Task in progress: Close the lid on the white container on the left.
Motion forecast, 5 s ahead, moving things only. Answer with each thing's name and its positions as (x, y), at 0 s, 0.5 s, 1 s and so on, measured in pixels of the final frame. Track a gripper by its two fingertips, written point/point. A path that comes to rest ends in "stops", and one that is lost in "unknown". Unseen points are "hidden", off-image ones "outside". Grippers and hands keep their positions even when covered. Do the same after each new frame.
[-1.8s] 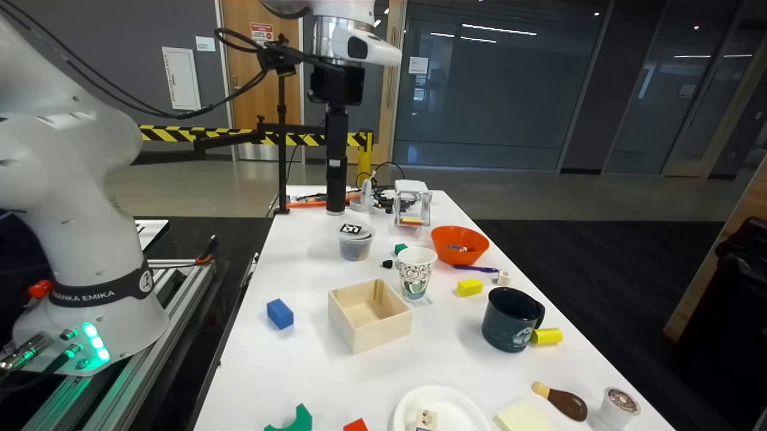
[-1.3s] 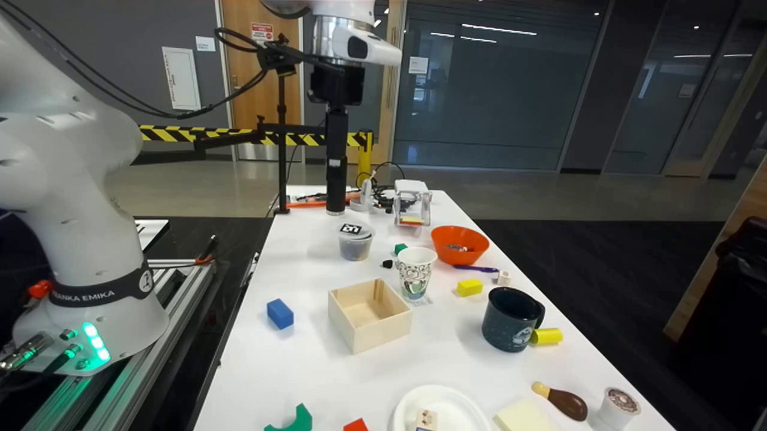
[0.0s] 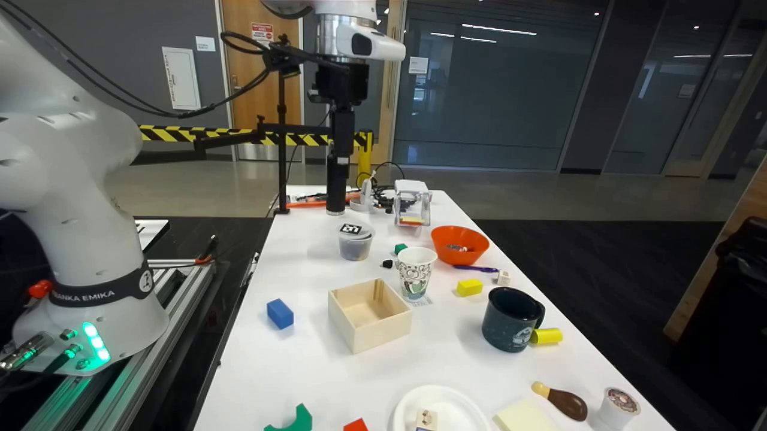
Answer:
gripper: (343, 178)/(341, 163) (374, 171)/(367, 149) (393, 164)/(384, 135) (396, 180)/(390, 151) (405, 198)/(397, 172) (411, 207)/(406, 182) (401, 221)/(401, 195) (410, 223)/(408, 197) (408, 225)/(406, 199) (407, 230)/(405, 205) (422, 233)/(419, 208)

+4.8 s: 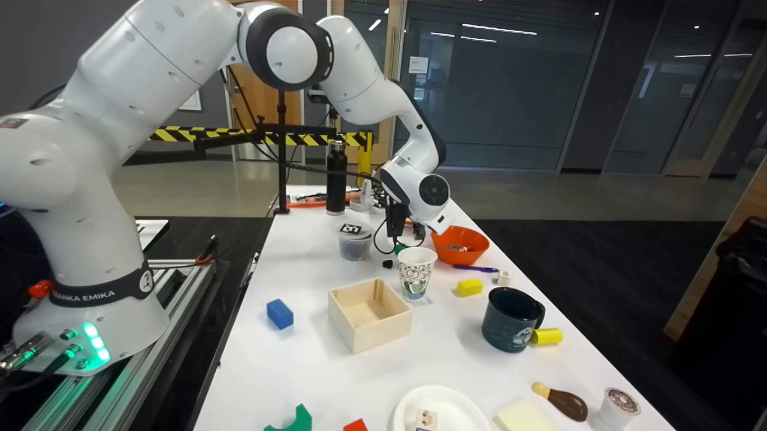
gripper: (415, 233)/(413, 207) (424, 232)/(421, 207) (421, 232)/(418, 207) (420, 229)/(419, 214) (421, 224)/(421, 222) (422, 227)/(422, 225) (424, 229)/(424, 228) (426, 225)/(426, 224) (428, 221)/(428, 219) stops

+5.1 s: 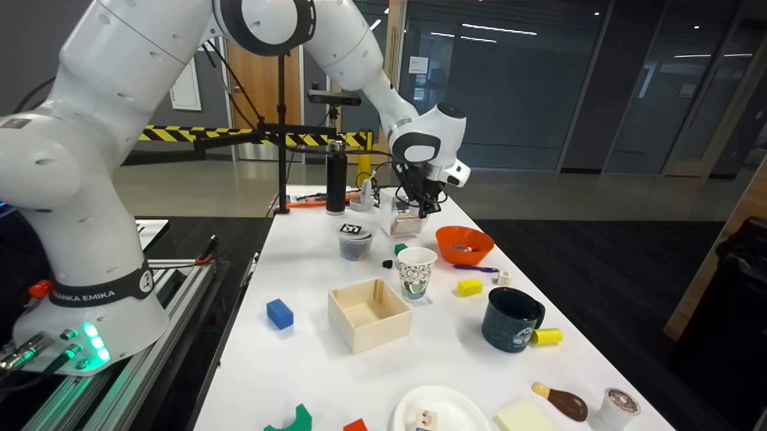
gripper: (423, 218)/(422, 217) (420, 221)/(419, 220) (419, 223)/(418, 222) (418, 221)/(417, 220) (420, 211)/(417, 209) (423, 201)/(420, 197) (431, 185)/(424, 168) (451, 190)/(438, 169) (441, 200)/(422, 182) (438, 202)/(419, 187) (437, 203)/(418, 187)

